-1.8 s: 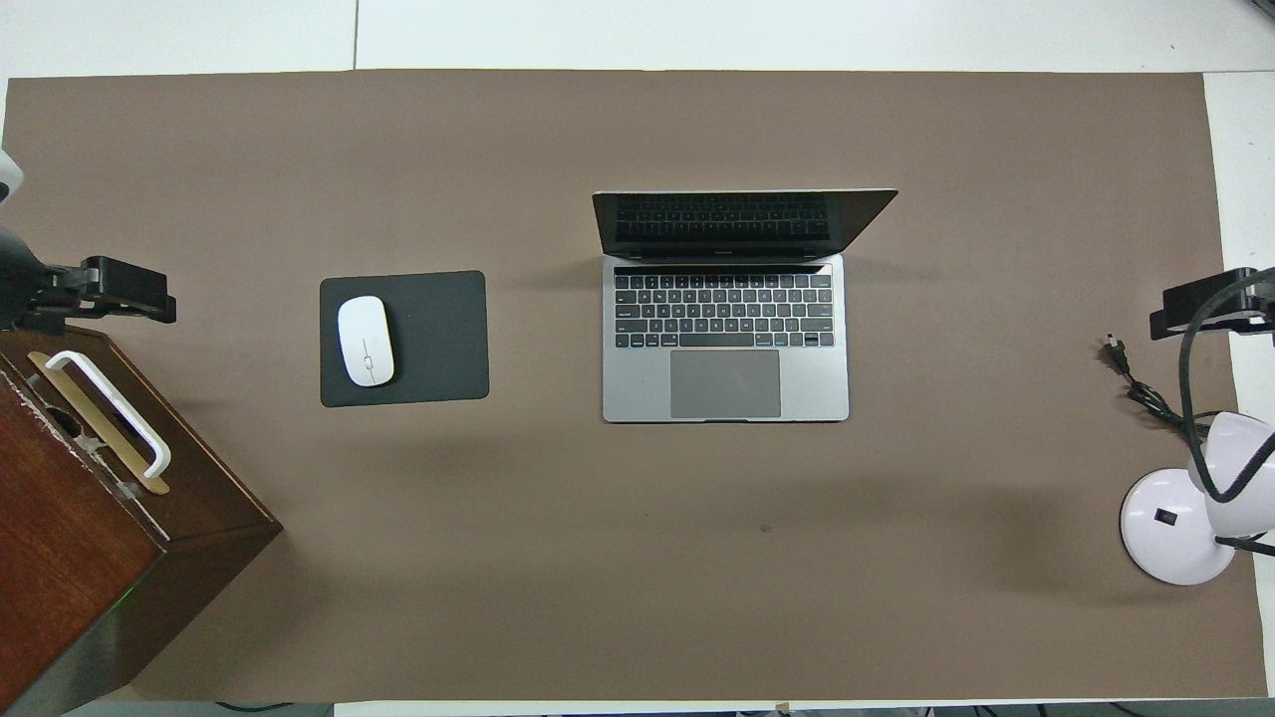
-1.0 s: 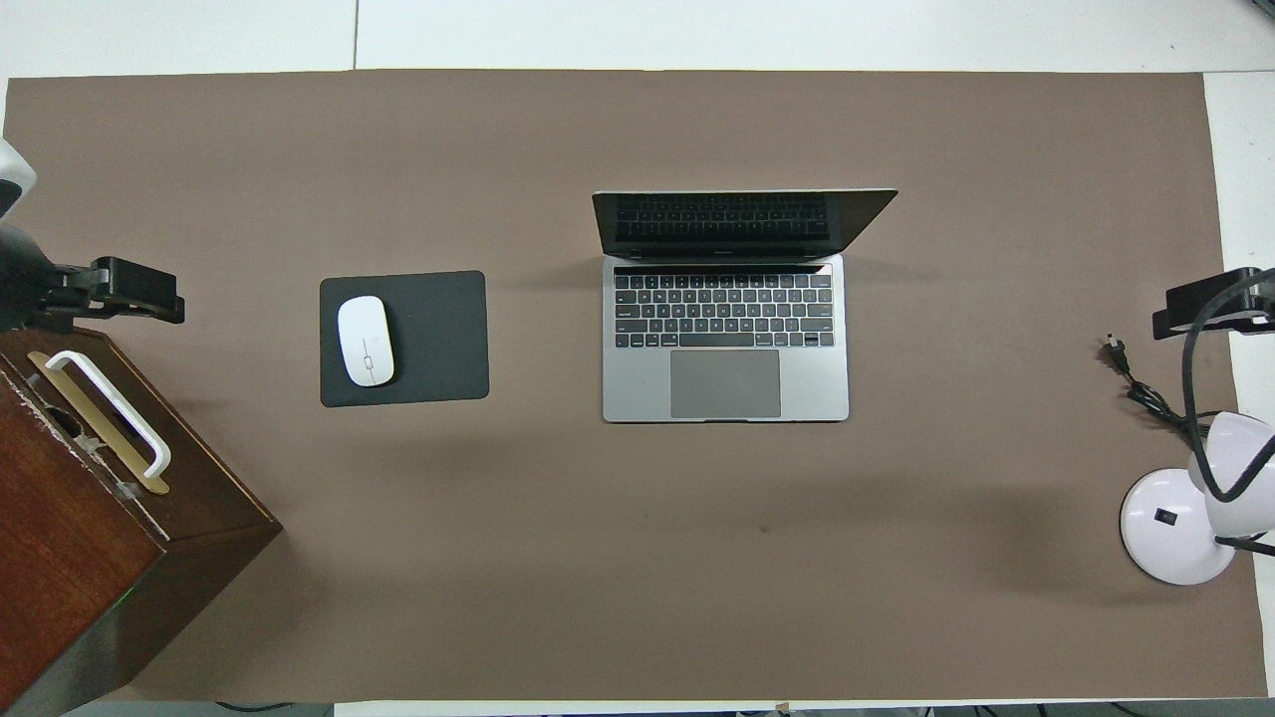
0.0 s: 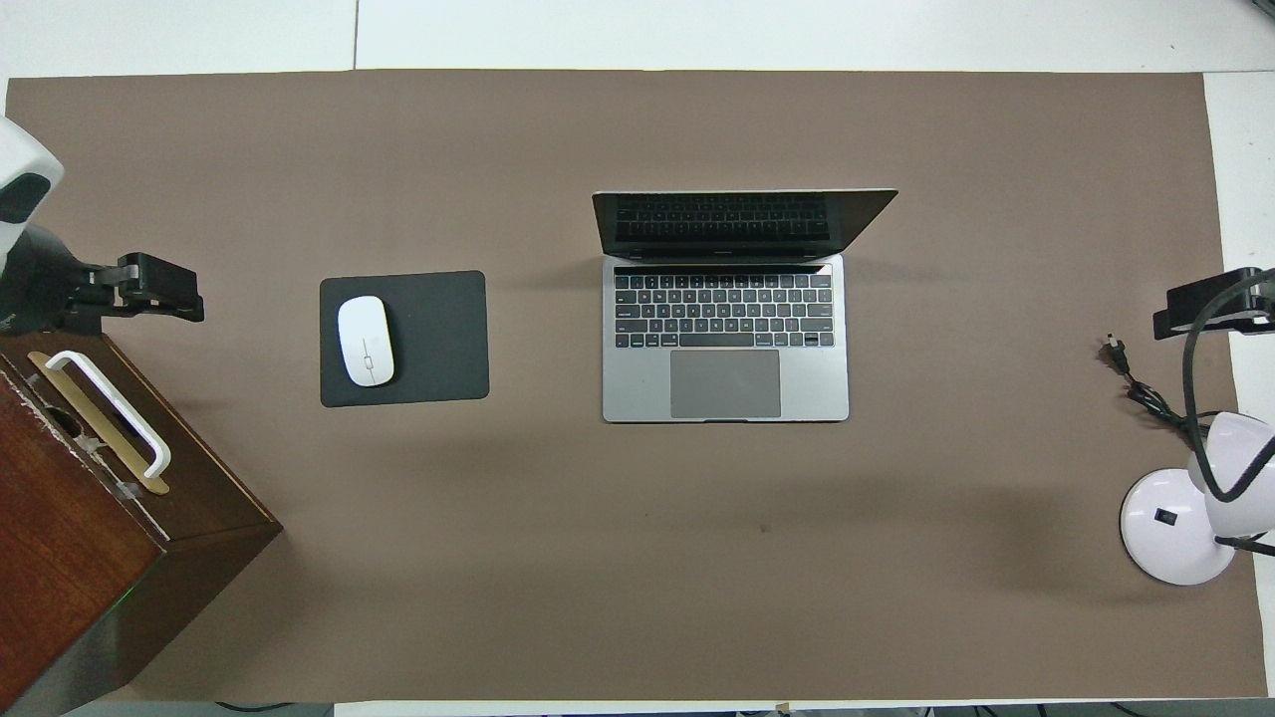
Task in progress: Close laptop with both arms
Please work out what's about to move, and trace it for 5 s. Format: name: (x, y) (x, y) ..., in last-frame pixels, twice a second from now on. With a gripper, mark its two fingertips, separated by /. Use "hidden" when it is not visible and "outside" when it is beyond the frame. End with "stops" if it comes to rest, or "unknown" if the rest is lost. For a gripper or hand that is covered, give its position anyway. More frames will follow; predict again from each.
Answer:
robot's left gripper: (197, 309)/(116, 324) (258, 333)/(246, 340) (361, 346)/(356, 354) (464, 338)/(464, 339) (521, 326)/(522, 326) (546, 334)/(547, 334) (585, 366)/(585, 367) (610, 371)/(610, 372) (611, 371)/(612, 372) (624, 382)/(625, 382) (624, 381)/(625, 382)
robot's right gripper: outside/(1168, 324) outside/(1172, 306) outside/(1178, 250) outside/(1179, 232) (1273, 152)/(1162, 147) (1167, 65)/(1069, 66) (1021, 33)/(997, 32) (924, 62)/(923, 62) (831, 106)/(831, 106) (759, 153)/(759, 153) (740, 188)/(739, 188)

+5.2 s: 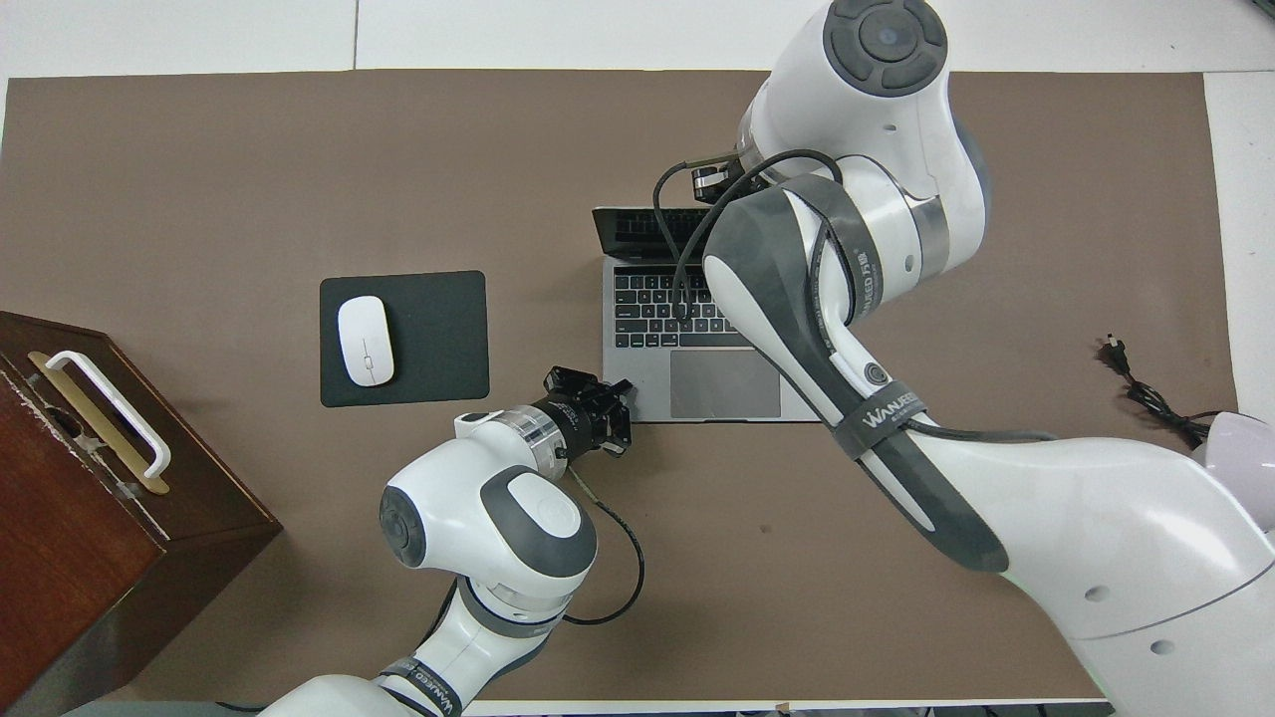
robot's right gripper: (740, 198)/(739, 198) (741, 215)/(740, 215) (734, 232)/(733, 232) (736, 251)/(736, 251) (763, 279)/(762, 279) (769, 287)/(768, 287) (762, 289)/(761, 289) (755, 291)/(755, 291) (747, 290)/(747, 290) stops

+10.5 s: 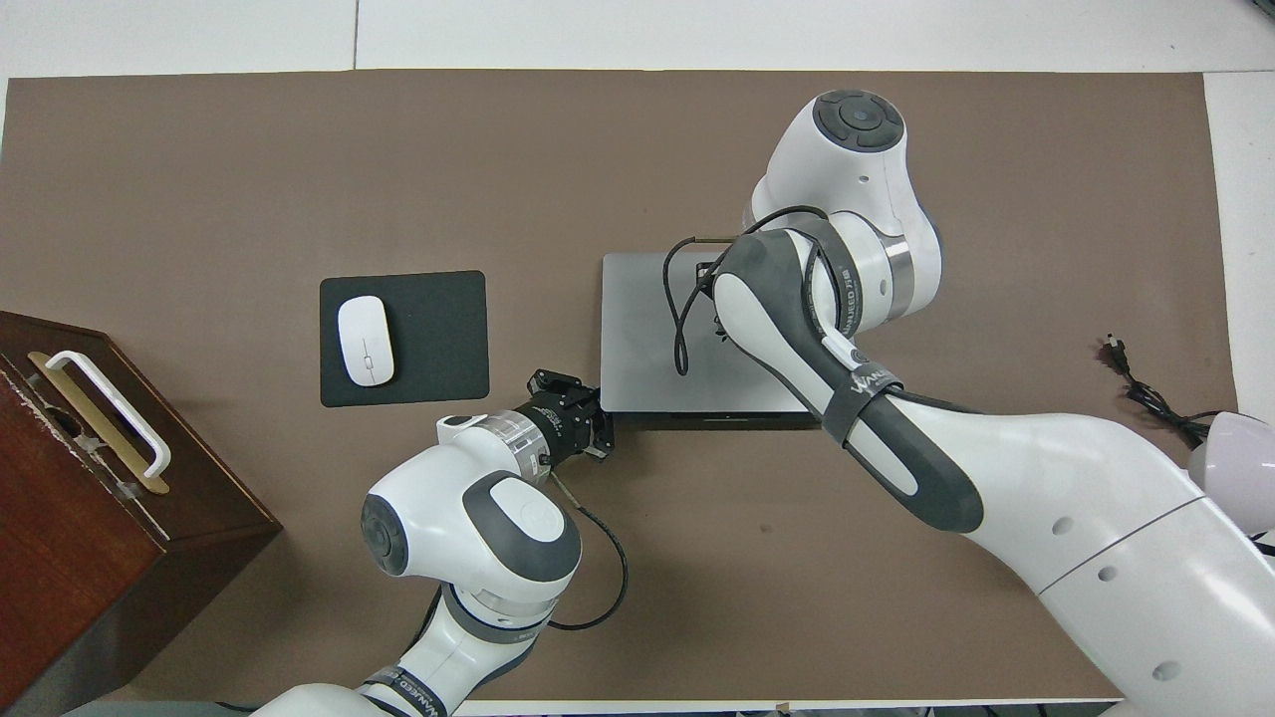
robot's left gripper: (607, 385)/(608, 385) (603, 382)/(603, 382) (603, 379)/(604, 379) (602, 376)/(602, 377) (590, 369)/(591, 370) (569, 356)/(570, 357) (522, 307)/(522, 307) (441, 253)/(442, 253) (343, 216)/(344, 216) (277, 164)/(277, 165) (209, 143)/(209, 144)
robot's right gripper: (733, 305)/(732, 305) (735, 310)/(734, 310) (742, 312)/(741, 312) (759, 308)/(758, 308) (811, 284)/(810, 284) (926, 249)/(925, 249) (1074, 219)/(1073, 219) (1181, 215)/(1146, 219) (1259, 205)/(1157, 217) outside/(1165, 228) (1258, 256)/(1147, 265)

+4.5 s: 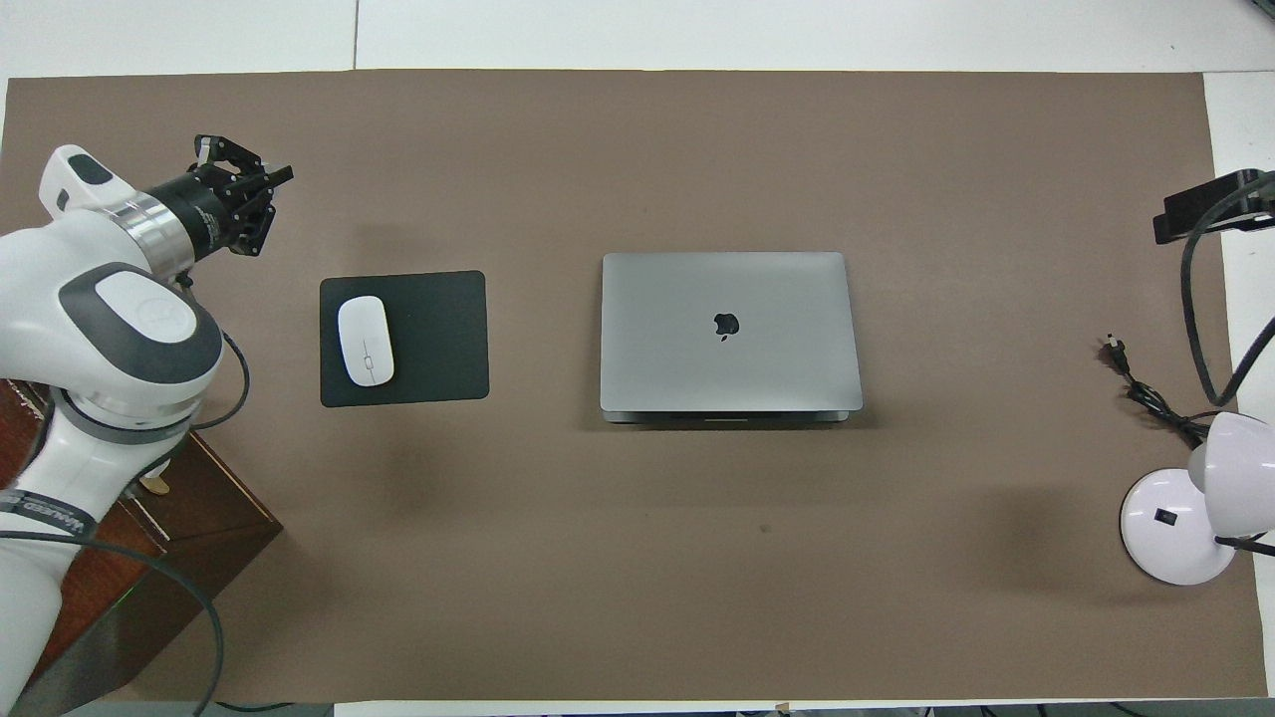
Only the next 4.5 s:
robot's left gripper: (275, 163)/(276, 164) (209, 143)/(209, 144) (188, 163)/(188, 164) (176, 239)/(176, 240) (139, 315)/(116, 325) (178, 320)/(84, 361) (198, 324)/(98, 361) (221, 317)/(121, 351) (225, 310)/(124, 342) (198, 315)/(91, 341)
robot's right gripper: outside/(1164, 229) (1258, 257)/(1147, 265) (1265, 263)/(1155, 270) (1273, 264)/(1162, 271) outside/(1183, 269) outside/(1199, 280) outside/(1196, 293) outside/(1192, 309) stops

